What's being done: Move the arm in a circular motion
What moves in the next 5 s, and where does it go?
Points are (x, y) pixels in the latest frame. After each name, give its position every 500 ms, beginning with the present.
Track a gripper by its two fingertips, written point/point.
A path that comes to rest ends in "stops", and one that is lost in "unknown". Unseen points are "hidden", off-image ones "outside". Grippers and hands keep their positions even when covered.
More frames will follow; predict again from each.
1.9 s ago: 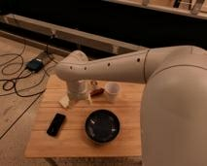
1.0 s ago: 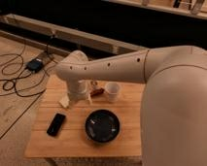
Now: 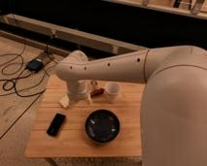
robot's right gripper: (72, 109)/(92, 107) (72, 109)/(92, 107) (72, 109)/(92, 107) (81, 110)/(101, 109) (101, 97)/(121, 99) (102, 83)/(121, 84) (87, 78)/(106, 77) (67, 86)/(85, 81) (56, 105)/(75, 96) (62, 120)/(82, 111) (84, 116)/(105, 112)

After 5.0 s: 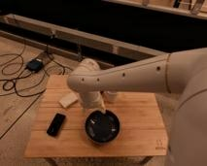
robot's right gripper: (84, 116)/(105, 112) (102, 105)/(122, 105) (105, 89)/(124, 88) (93, 80)/(111, 77) (74, 84)/(91, 78) (61, 99)/(78, 91) (60, 112)/(79, 103) (77, 114)/(98, 109) (98, 107)/(119, 106) (112, 95)/(132, 96) (104, 82)/(123, 82)

